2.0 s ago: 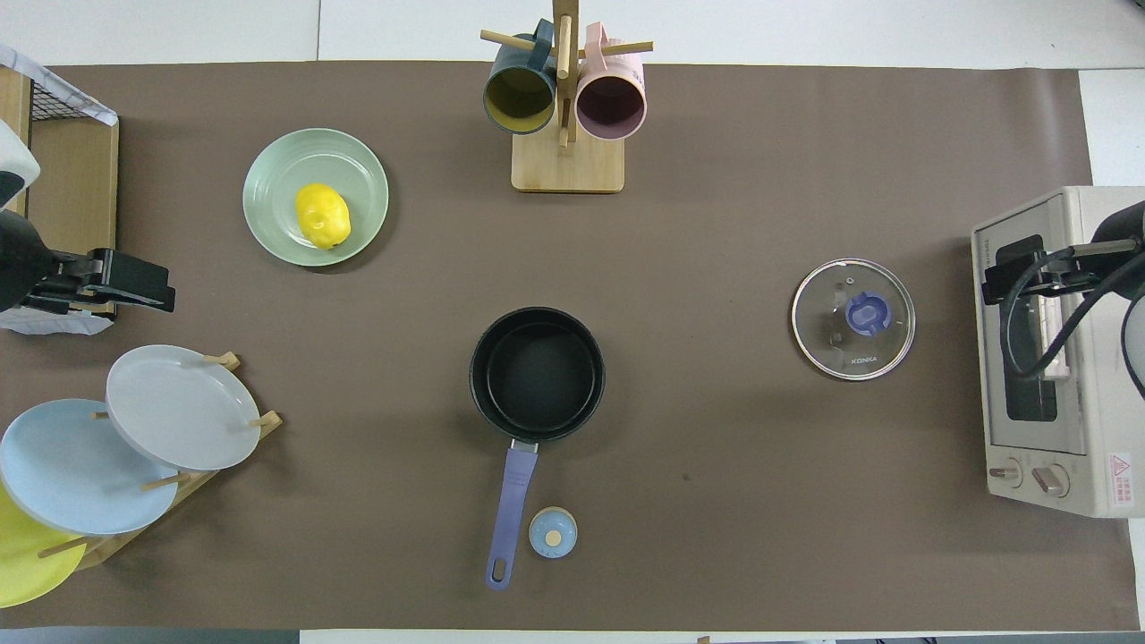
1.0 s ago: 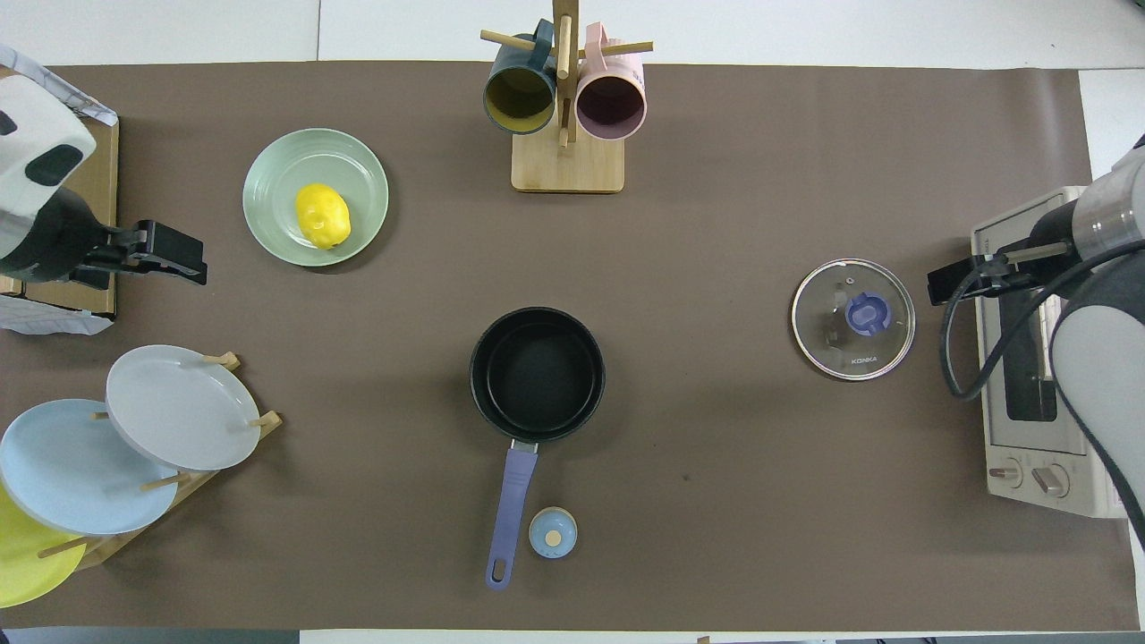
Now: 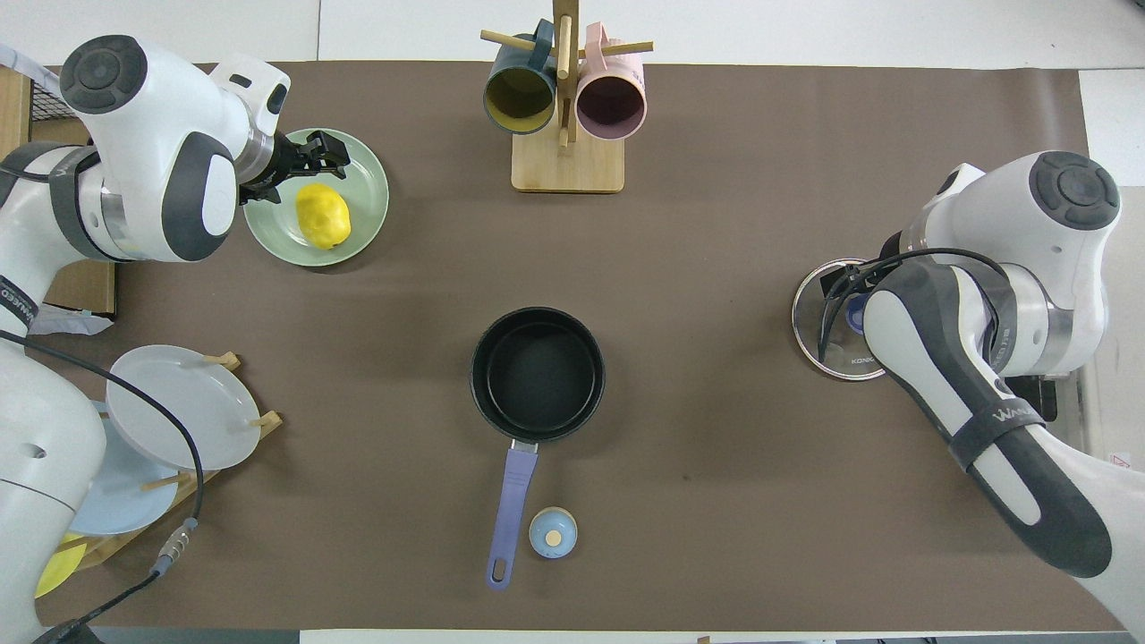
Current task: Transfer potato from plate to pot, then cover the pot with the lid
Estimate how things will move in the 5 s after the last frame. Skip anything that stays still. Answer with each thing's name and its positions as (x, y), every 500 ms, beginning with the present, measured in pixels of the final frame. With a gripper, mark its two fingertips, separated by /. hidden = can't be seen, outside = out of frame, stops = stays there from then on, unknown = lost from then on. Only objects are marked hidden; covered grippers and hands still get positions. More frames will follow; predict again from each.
yellow potato: (322, 216) (322, 217) (318, 220) (311, 207) (377, 243) (477, 320) (525, 376) (543, 393) stops
glass lid with blue knob: (853, 318) (853, 318) (852, 318) (852, 318) (858, 306) (873, 293) (889, 287) (893, 286) (890, 286) (884, 286) (873, 283)
robot's left gripper: (336, 169)/(277, 193) (340, 189)/(282, 213) (337, 197)/(290, 218) (325, 183)/(284, 201) (403, 205)/(350, 225) (542, 332)/(492, 340) (550, 362)/(503, 366) (564, 378)/(519, 380) (569, 387)/(525, 387) (572, 381)/(508, 380) (466, 310)/(387, 314)
robot's right gripper: (894, 277)/(831, 290) (885, 302)/(825, 316) (892, 306)/(834, 323) (880, 310)/(839, 323) (889, 292)/(847, 306) (920, 268)/(872, 285) (931, 271)/(882, 288) (931, 271)/(882, 288) (930, 271)/(881, 288) (922, 271)/(873, 289) (914, 268)/(864, 285)

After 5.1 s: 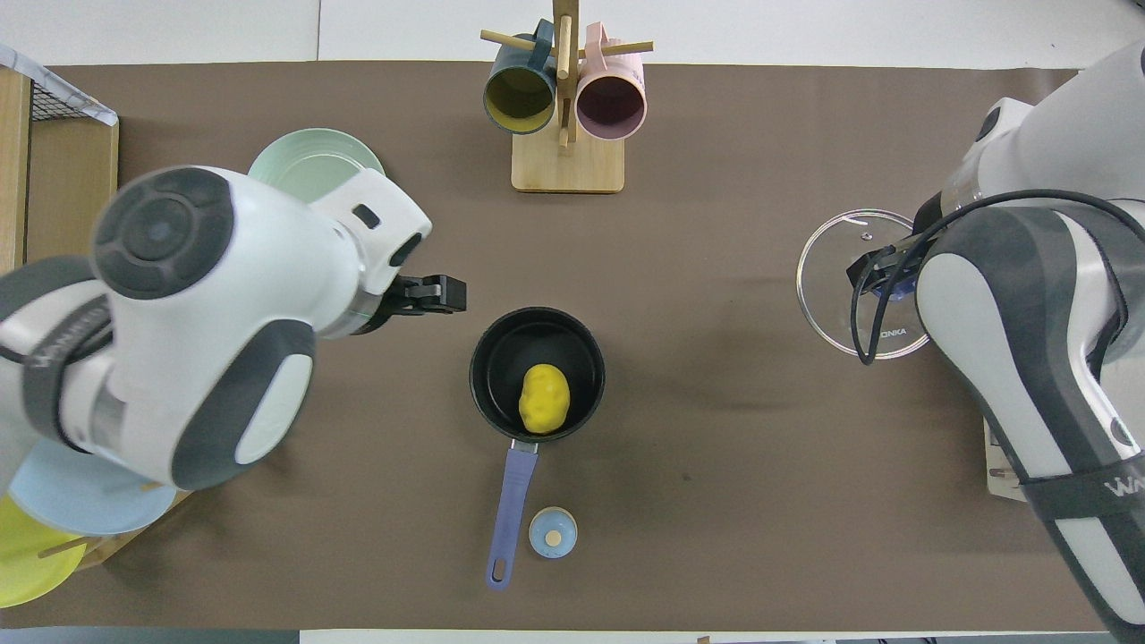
glass lid with blue knob: (871, 283) (662, 321) (569, 350) (538, 361) (534, 364) stops
robot's left gripper: (432, 296)/(350, 300) (218, 266)/(122, 268) (175, 291)/(71, 292) (187, 303)/(87, 304) (189, 300)/(89, 301) (189, 281)/(90, 282) (178, 275)/(78, 279) (181, 267)/(81, 270) (192, 281)/(94, 283) stops
robot's right gripper: (903, 268)/(853, 285) (697, 313)/(642, 323) (592, 347)/(540, 352) (571, 382)/(521, 384) (564, 381)/(514, 380) (559, 380)/(510, 378) (560, 380)/(511, 379) (557, 376)/(507, 377) (560, 370)/(511, 372) stops

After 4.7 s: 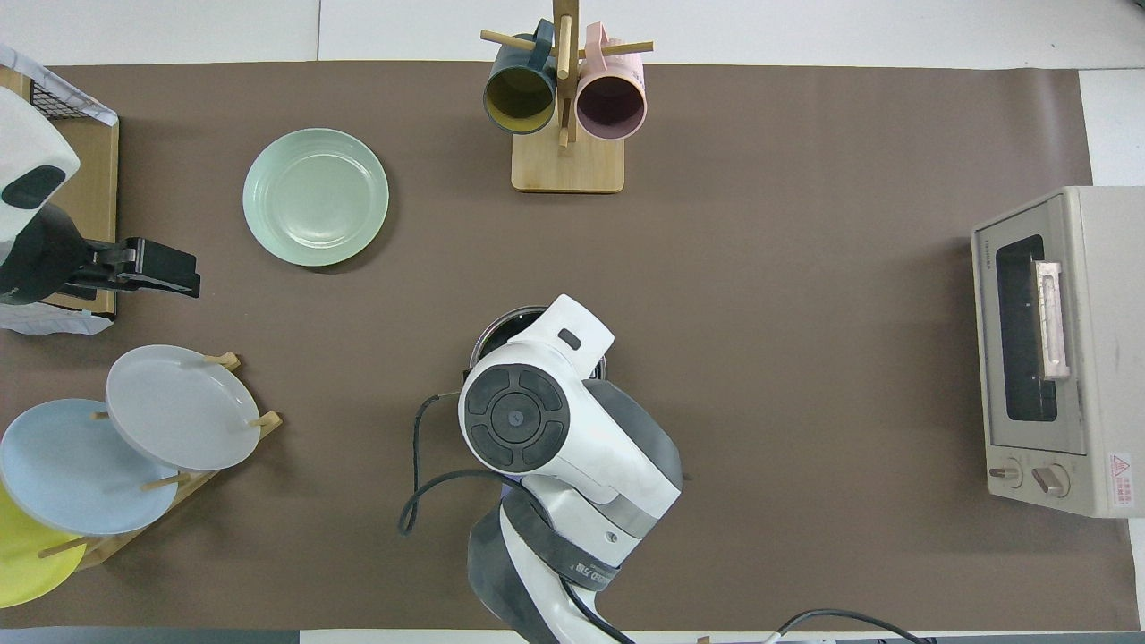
robot's right gripper: (560, 366)/(511, 371) (566, 367)/(514, 372) (601, 331)/(528, 335) (622, 303)/(543, 305) (863, 240)/(770, 251) (1003, 258)/(902, 264) (1059, 289)/(955, 293) (1069, 291)/(967, 294) (1065, 291)/(963, 295) (1071, 293)/(971, 293) (1078, 293)/(978, 292)

